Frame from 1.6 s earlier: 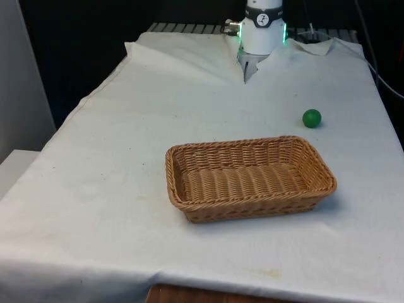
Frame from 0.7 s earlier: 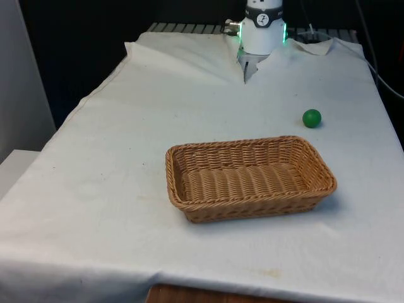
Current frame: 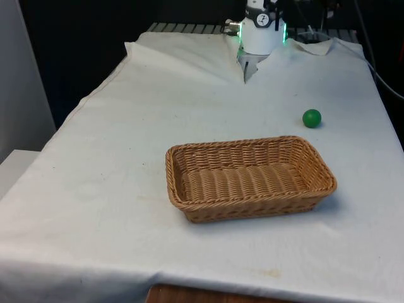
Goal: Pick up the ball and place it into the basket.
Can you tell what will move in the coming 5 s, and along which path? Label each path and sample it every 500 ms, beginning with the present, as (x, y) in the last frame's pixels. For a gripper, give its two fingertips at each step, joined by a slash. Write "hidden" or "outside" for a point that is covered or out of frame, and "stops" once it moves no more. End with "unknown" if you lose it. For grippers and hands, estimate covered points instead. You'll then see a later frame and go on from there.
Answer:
green ball: (312, 119) (312, 119) (312, 119) (312, 119) (312, 119) (312, 119) (312, 119) (309, 119) (312, 112) (315, 98) (312, 83)
black robot gripper: (276, 30)/(322, 30) (281, 49)/(325, 48) (287, 67)/(331, 66) (297, 83)/(340, 82) (295, 104)/(336, 104) (291, 114)/(332, 115) (290, 119)/(330, 119) (299, 123)/(320, 123) (302, 117)/(323, 117) (304, 103)/(327, 103) (301, 88)/(325, 87)

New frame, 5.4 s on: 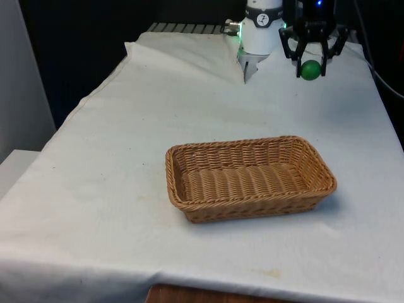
green ball: (311, 70) (307, 59) (299, 68) (291, 88) (285, 114) (275, 145) (271, 165) (267, 166) (264, 163) (260, 160) (260, 160)
black robot gripper: (299, 76)/(323, 75) (294, 65)/(320, 64) (286, 75)/(313, 74) (277, 95)/(305, 94) (270, 120)/(299, 120) (261, 150)/(289, 152) (257, 169)/(284, 171) (254, 159)/(287, 160) (250, 142)/(292, 143) (246, 125)/(296, 126) (246, 103)/(296, 103)

